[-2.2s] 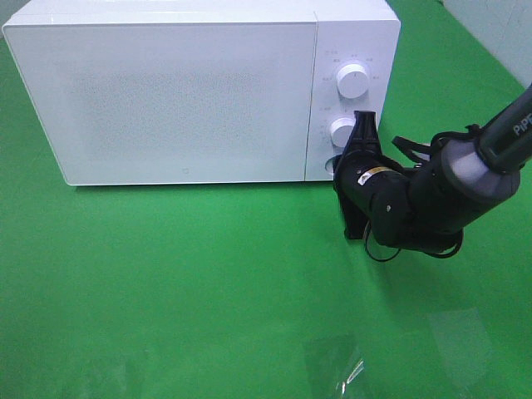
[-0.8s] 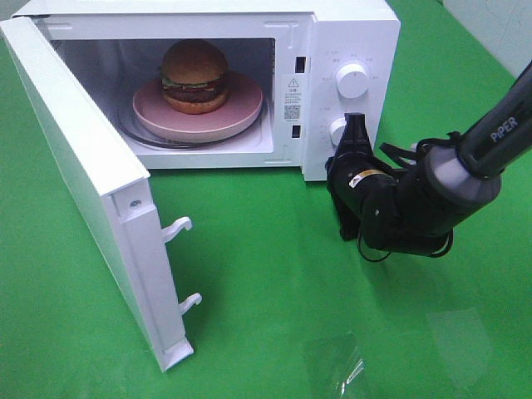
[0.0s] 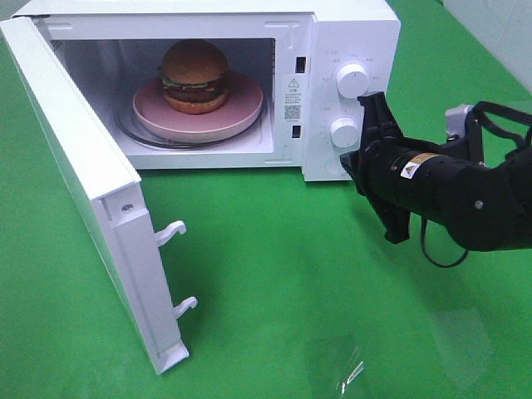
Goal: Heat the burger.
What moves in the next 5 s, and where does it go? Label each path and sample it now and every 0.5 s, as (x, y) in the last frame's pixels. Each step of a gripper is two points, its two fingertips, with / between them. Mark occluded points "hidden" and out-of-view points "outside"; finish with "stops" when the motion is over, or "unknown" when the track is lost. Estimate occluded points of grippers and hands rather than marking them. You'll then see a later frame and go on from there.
right gripper: (343, 157)/(344, 163) (344, 150)/(353, 169) (392, 172)/(403, 196) (449, 201)/(459, 226) outside outside outside outside (465, 47)/(467, 155) (399, 57)/(404, 153) (332, 67)/(341, 151)

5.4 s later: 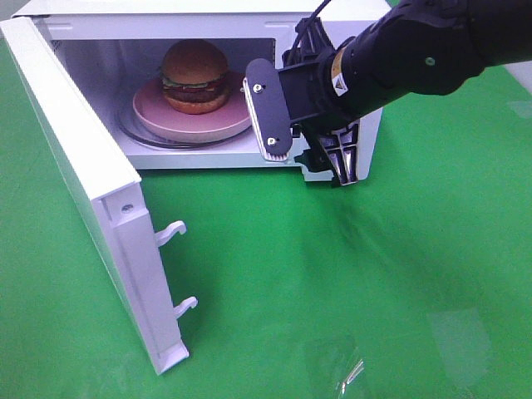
pink plate: (198, 107) (198, 107) (198, 107) (198, 107) (198, 107) (198, 107) (200, 109) (206, 103) (199, 124) (196, 130) (219, 147)
burger: (194, 76) (194, 76) (194, 76) (194, 76) (194, 76) (194, 76) (205, 80) (218, 78) (206, 92) (202, 93) (222, 107)
right gripper: (278, 75)/(291, 150) (253, 83)/(265, 155) (233, 93)/(241, 158) (226, 100)/(233, 154) (223, 109)/(229, 148) (224, 121)/(228, 140) (224, 126)/(226, 138) (231, 121)/(233, 131) (237, 137)/(238, 148) (245, 145)/(246, 156) (276, 161)/(278, 173)

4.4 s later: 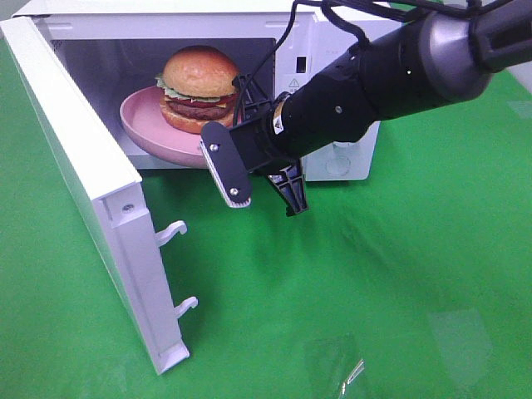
pink plate: (193, 126) (209, 145) (255, 159) (312, 184) (429, 201) (514, 207) (530, 203) (530, 204) hidden hidden hidden
burger: (199, 91) (212, 105) (260, 116) (314, 135) (435, 154) (510, 165) hidden hidden hidden hidden hidden
right gripper: (239, 141)/(241, 153) (266, 158)/(268, 170) (317, 172)/(319, 185) (384, 205)/(386, 219) (476, 226)/(477, 240) (530, 237)/(530, 252) outside (530, 229)/(530, 242) (530, 241)/(530, 254) (530, 243)/(530, 255) (530, 254)/(530, 266)

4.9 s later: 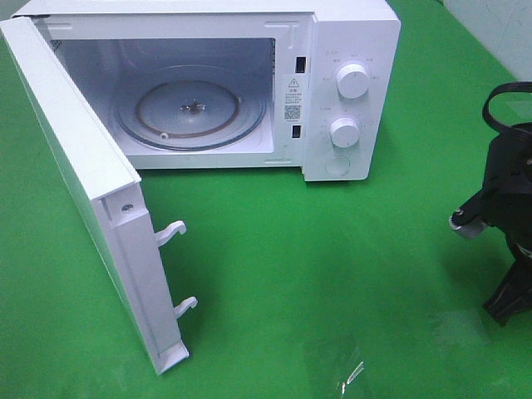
right gripper: (530, 249)/(530, 262) (530, 270)/(530, 283) (530, 265)/(530, 288) (530, 242)/(530, 289) (528, 224)/(527, 277) (530, 220)/(522, 263) outside outside outside outside outside

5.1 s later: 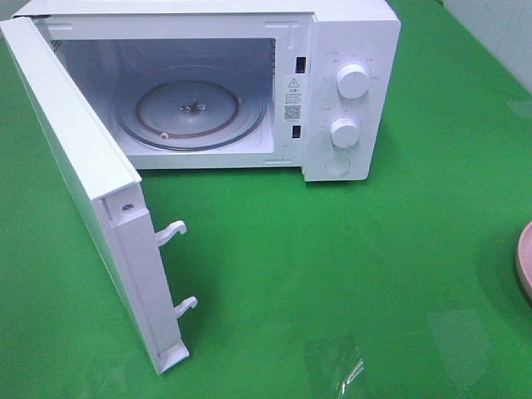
white microwave door: (87, 178) (87, 178) (87, 178) (87, 178) (87, 178) (87, 178) (87, 178) (118, 155) (156, 127) (172, 110) (173, 110)
left gripper: outside outside outside outside outside outside outside outside (95, 88)/(107, 129) (128, 86)/(141, 126) (188, 84)/(201, 123)

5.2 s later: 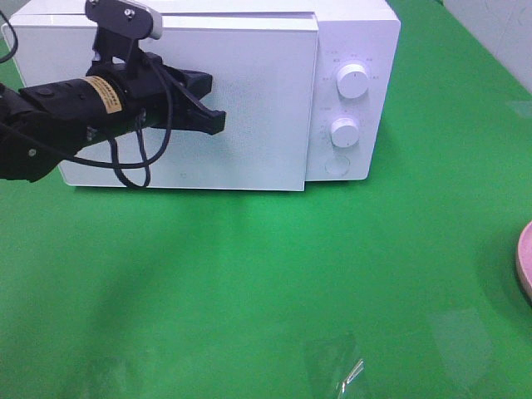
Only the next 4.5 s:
left gripper: (210, 83)/(224, 121) (253, 82)/(267, 121) (267, 85)/(285, 118) (281, 96)/(298, 123) (305, 131)/(298, 166) (240, 145)/(228, 198) (76, 82)/(77, 154) outside outside outside

